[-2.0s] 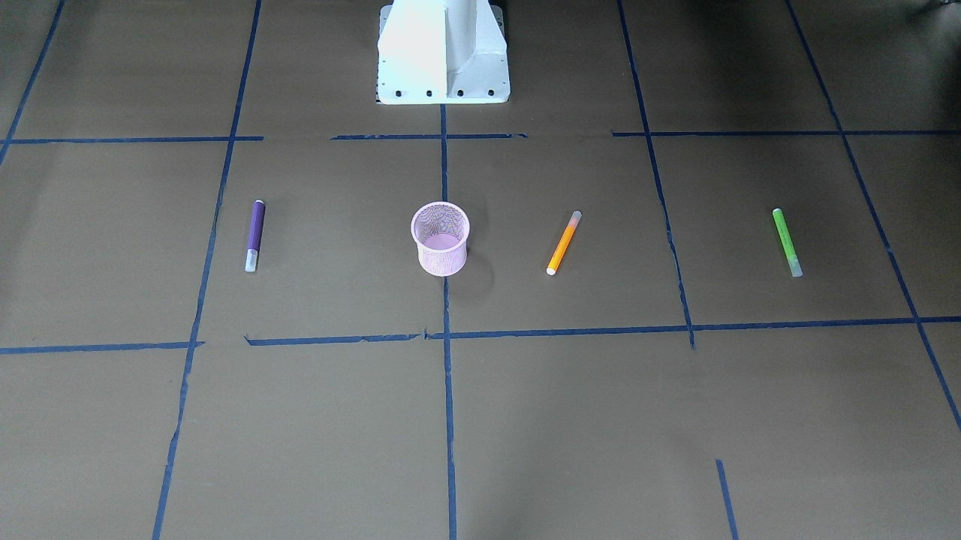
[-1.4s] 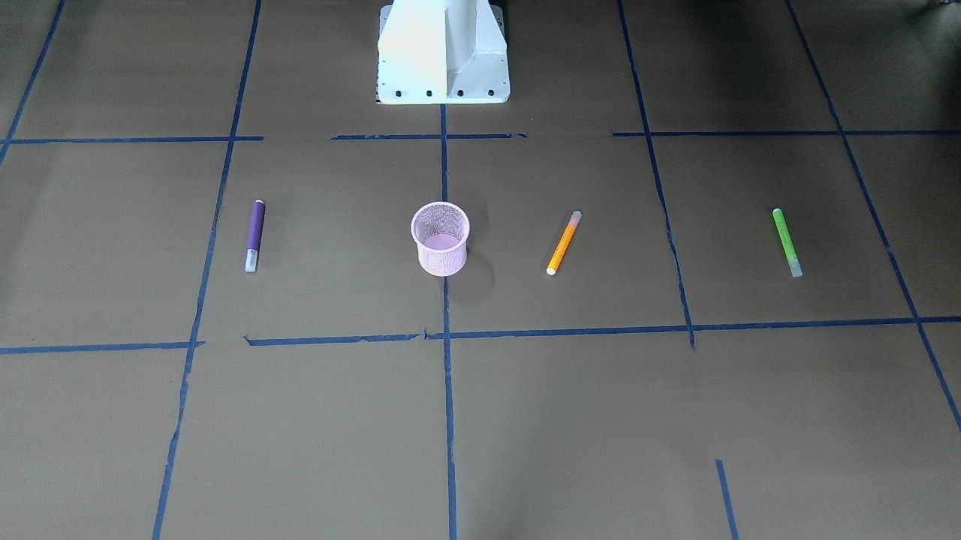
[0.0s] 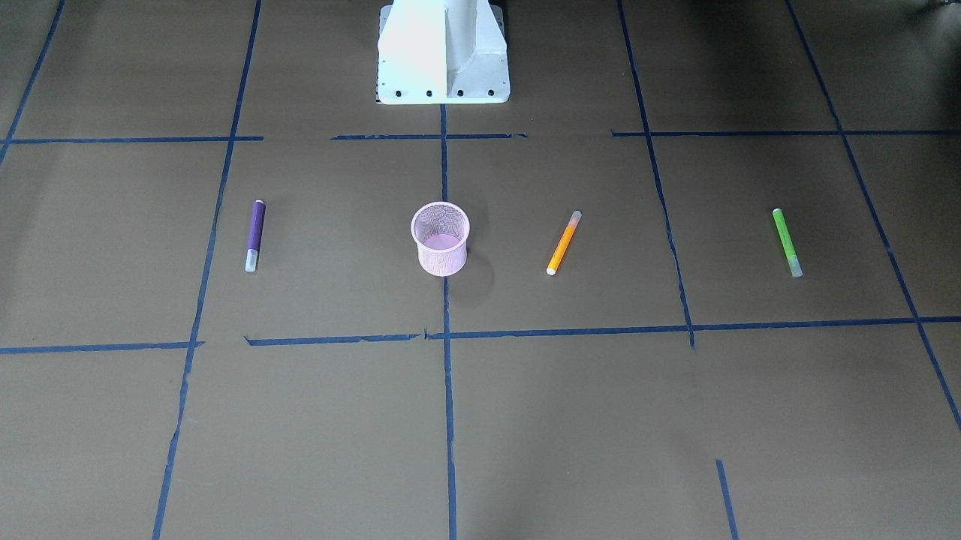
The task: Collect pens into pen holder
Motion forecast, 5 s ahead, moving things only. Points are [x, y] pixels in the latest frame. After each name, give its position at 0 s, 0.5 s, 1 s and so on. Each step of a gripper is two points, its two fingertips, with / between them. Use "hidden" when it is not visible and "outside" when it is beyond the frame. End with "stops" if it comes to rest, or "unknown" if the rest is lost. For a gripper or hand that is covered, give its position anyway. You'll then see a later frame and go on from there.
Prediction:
robot's left gripper: outside outside outside/[952, 192] [899, 236]/[843, 222] [868, 249]/[812, 238] [872, 267]/[818, 261] [837, 267]/[787, 261] [817, 263]/[769, 256] [813, 263]/[770, 256] [799, 262]/[781, 260] [794, 262]/[785, 261]

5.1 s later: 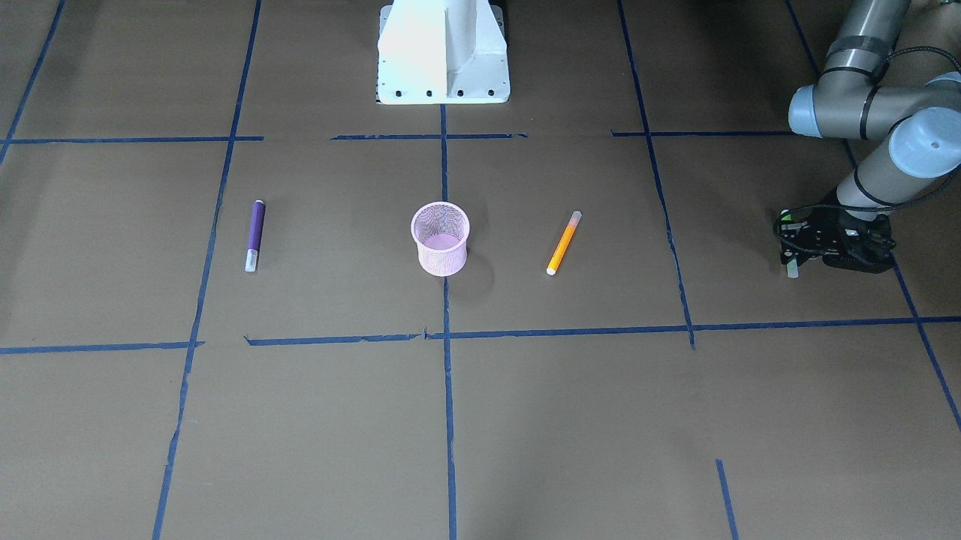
green pen: [788, 243] [739, 249] [690, 255] [600, 207] [541, 199] [483, 193] [456, 203] [452, 226] [450, 227] [448, 227] [444, 238]
robot's left gripper: [793, 262]/[784, 261] [763, 263]/[753, 260] [681, 266]/[671, 260] [593, 225]/[583, 217] [500, 179]/[490, 170] [451, 190]/[443, 180] [448, 225]/[439, 217] [443, 244]/[434, 236] [438, 239]/[429, 231] [445, 241]/[428, 226] [466, 241]/[420, 196]

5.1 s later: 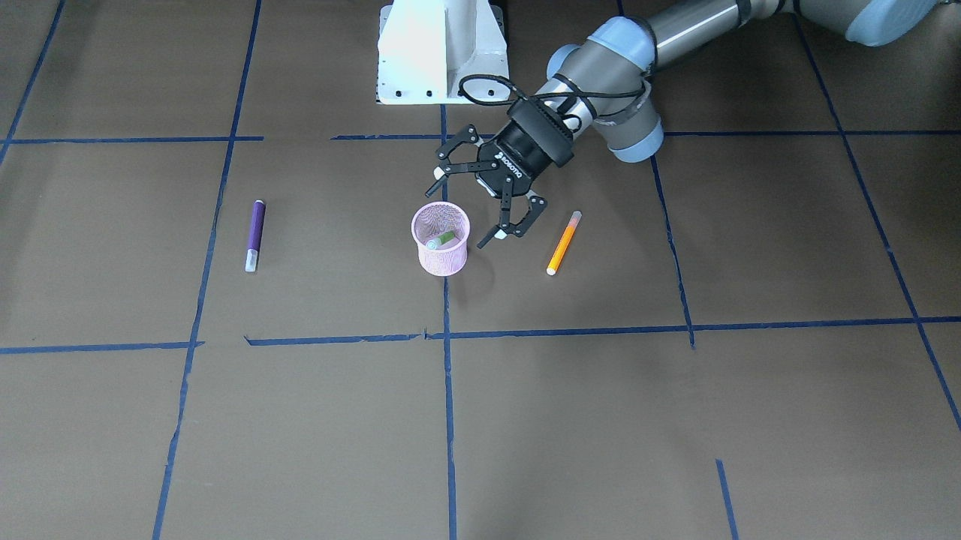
robot's left gripper: [475, 245]/[428, 199] [575, 271]/[520, 230] [605, 269]/[548, 231] [608, 270]/[552, 233] [612, 271]/[556, 234] [613, 272]/[557, 236] [613, 273]/[557, 236] [614, 273]/[558, 237] [628, 275]/[574, 244] [638, 276]/[586, 250] [643, 283]/[592, 259]
robot's right gripper: outside outside outside outside outside outside outside outside outside outside [135, 271]/[122, 279]

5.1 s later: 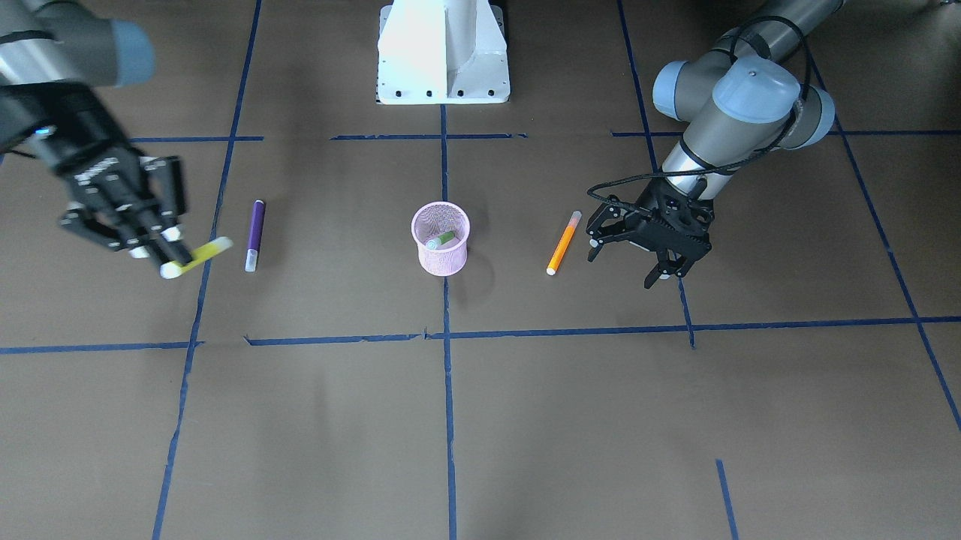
yellow pen: [197, 256] [362, 215] [410, 210] [434, 218] [445, 235] stops
robot's left gripper: [644, 284]/[592, 260] [643, 288]/[592, 264] [645, 292]/[594, 269] [649, 294]/[598, 271] [649, 294]/[599, 271] [648, 294]/[597, 271] [633, 291]/[582, 267] [602, 275]/[553, 254] [583, 263]/[536, 243] [579, 265]/[535, 246] [568, 264]/[539, 251]
robot's right gripper: [188, 266]/[175, 273] [363, 217]/[351, 224] [421, 208]/[409, 214] [448, 221]/[437, 226] [452, 222]/[440, 227] [470, 206]/[423, 224] [457, 205]/[397, 227] [376, 222]/[311, 239] [320, 219]/[253, 230] [312, 220]/[244, 229] [311, 219]/[244, 229]

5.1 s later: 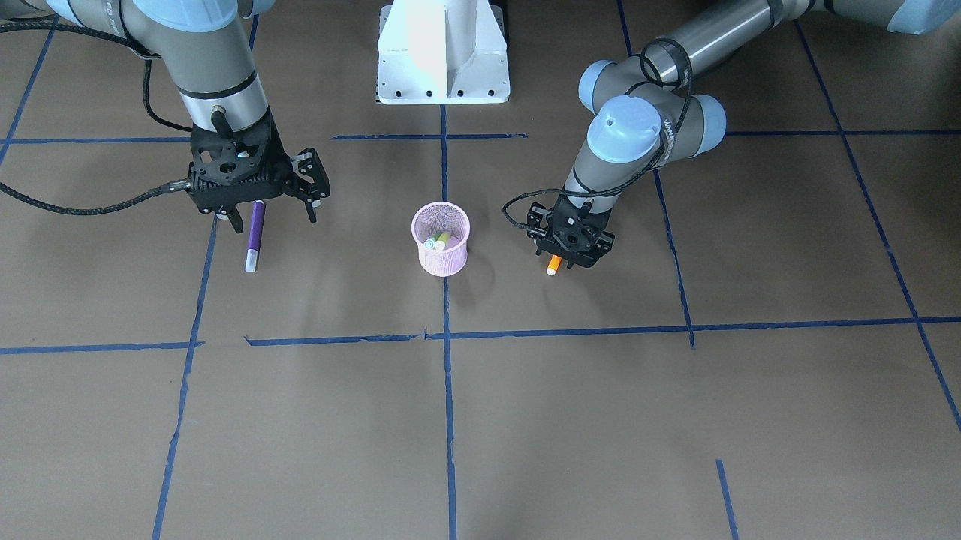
orange pen: [563, 243] [563, 243] [562, 242] [553, 237] [526, 219] [499, 206] [467, 209] [450, 218] [447, 234] [447, 242] [448, 242]
robot's left gripper: [568, 264]/[539, 252] [566, 263]/[542, 253] [558, 261]/[550, 257] [554, 253]/[545, 249] [524, 223]/[514, 216] [498, 222]/[489, 213] [458, 218]/[450, 207] [441, 230]/[434, 220] [441, 243]/[434, 234] [444, 252]/[436, 243] [453, 258]/[430, 230]
robot's right gripper: [311, 219]/[244, 229] [311, 219]/[244, 229] [311, 219]/[244, 229] [309, 215]/[242, 225] [295, 213]/[229, 222] [292, 214]/[226, 223] stops

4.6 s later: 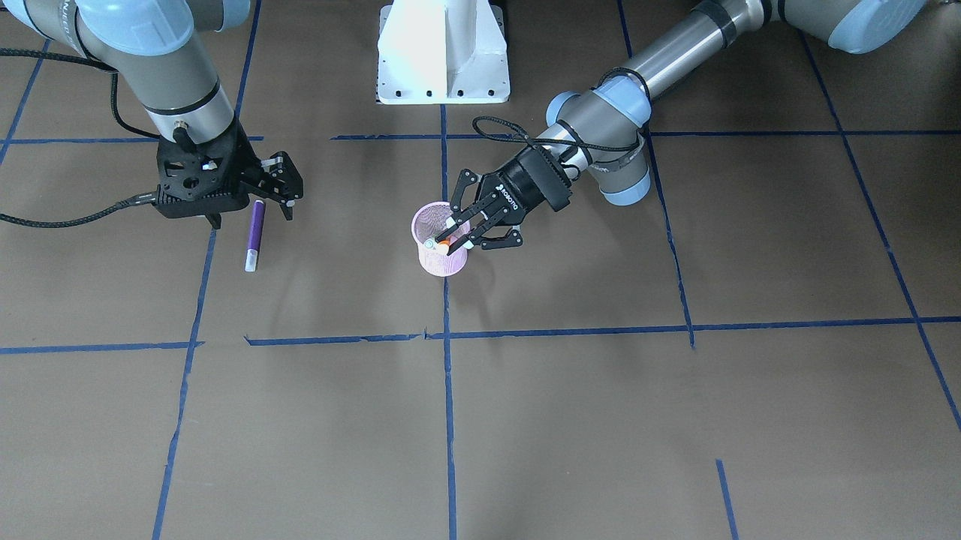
robot's left gripper: [444, 252]/[436, 243] [456, 260]/[430, 226] [468, 260]/[436, 218] [539, 280]/[495, 234] [611, 294]/[563, 255] [656, 301]/[607, 267] [665, 303]/[615, 268] stops
robot's right gripper: [288, 217]/[222, 225] [287, 216]/[221, 225] [281, 217]/[216, 225] [277, 223]/[215, 232] [281, 245]/[225, 255] [273, 253]/[218, 260] [274, 255]/[220, 261] [274, 257]/[226, 263] [275, 255]/[233, 260] [266, 256]/[244, 259] [263, 256]/[252, 257]

